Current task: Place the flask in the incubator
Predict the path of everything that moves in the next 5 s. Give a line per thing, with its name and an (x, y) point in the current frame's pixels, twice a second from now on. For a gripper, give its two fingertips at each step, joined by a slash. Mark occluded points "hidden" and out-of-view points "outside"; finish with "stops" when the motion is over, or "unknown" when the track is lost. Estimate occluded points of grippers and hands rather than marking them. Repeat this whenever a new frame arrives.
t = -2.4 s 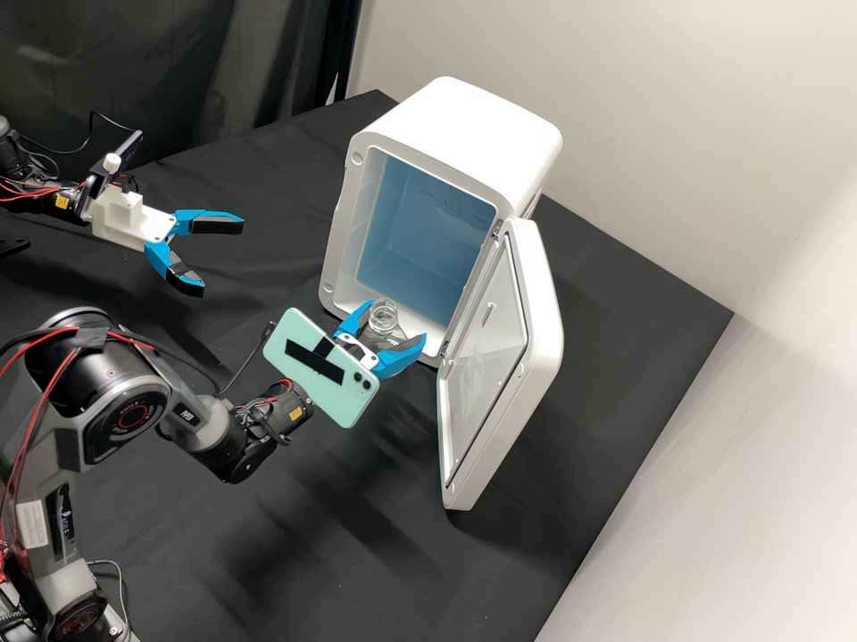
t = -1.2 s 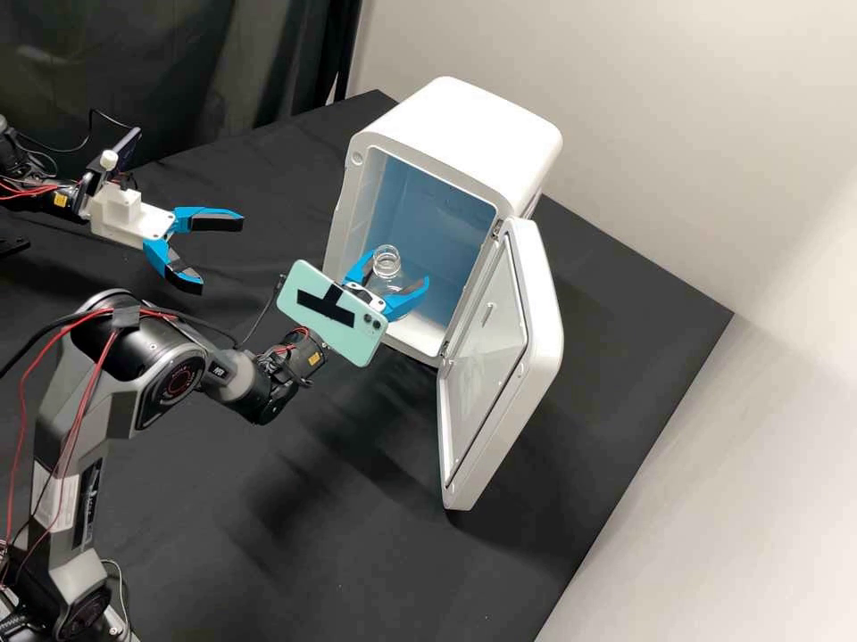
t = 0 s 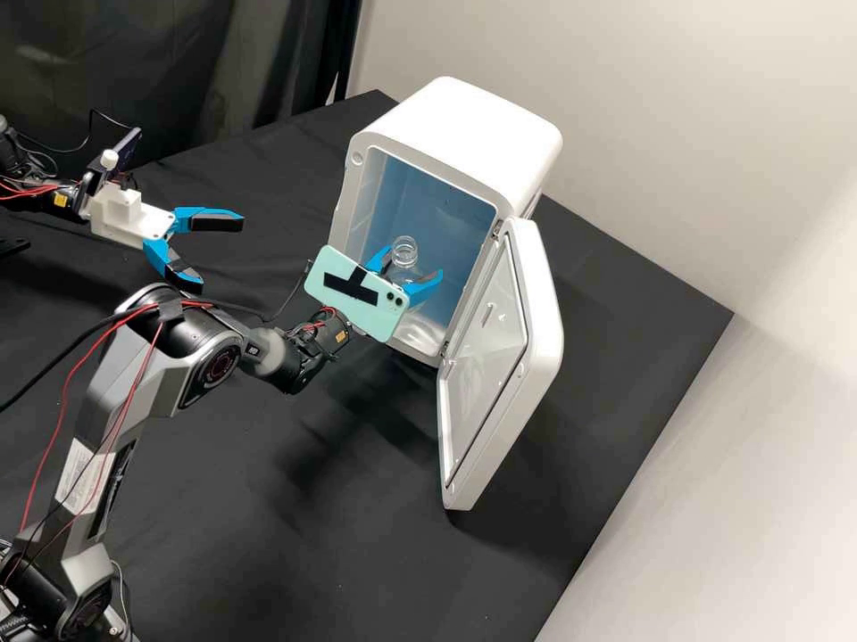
clear glass flask: (402, 269) (404, 253) (408, 245) (416, 237) (425, 230) (428, 234) (423, 248) (420, 257) (418, 262) (419, 263) (426, 262)
right gripper: (392, 245)/(443, 272) (394, 232)/(443, 257) (398, 227)/(445, 251) (405, 221)/(450, 244) (414, 213)/(459, 236) (415, 218)/(459, 241) (410, 234)/(452, 258) (407, 242)/(449, 266) (406, 245)/(447, 269) (409, 244)/(449, 268) (416, 245)/(453, 268)

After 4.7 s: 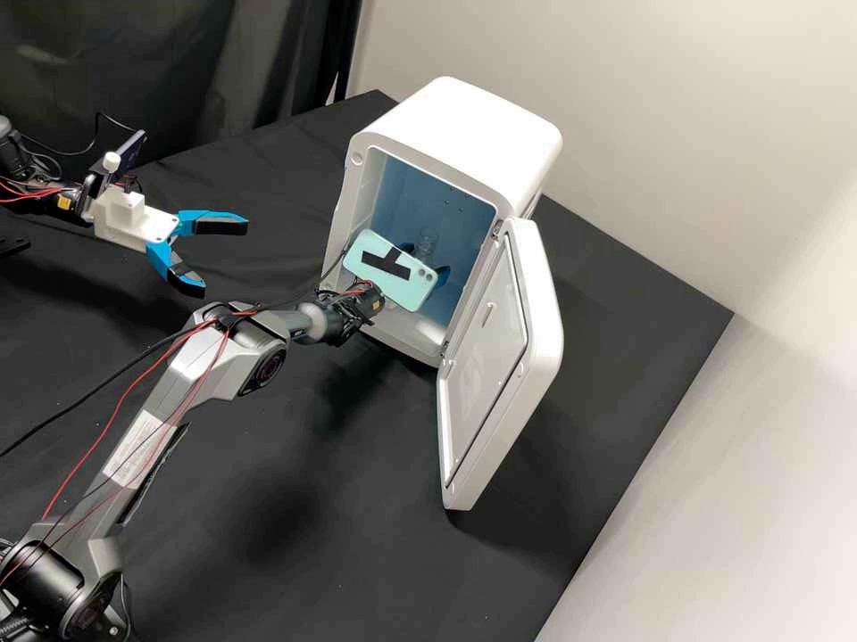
right gripper: (411, 243)/(450, 268) (419, 246)/(455, 269) (423, 247)/(459, 270) (423, 247)/(459, 270) (423, 247)/(460, 270) (418, 252)/(462, 278) (412, 256)/(463, 287) (407, 261)/(465, 296) stops

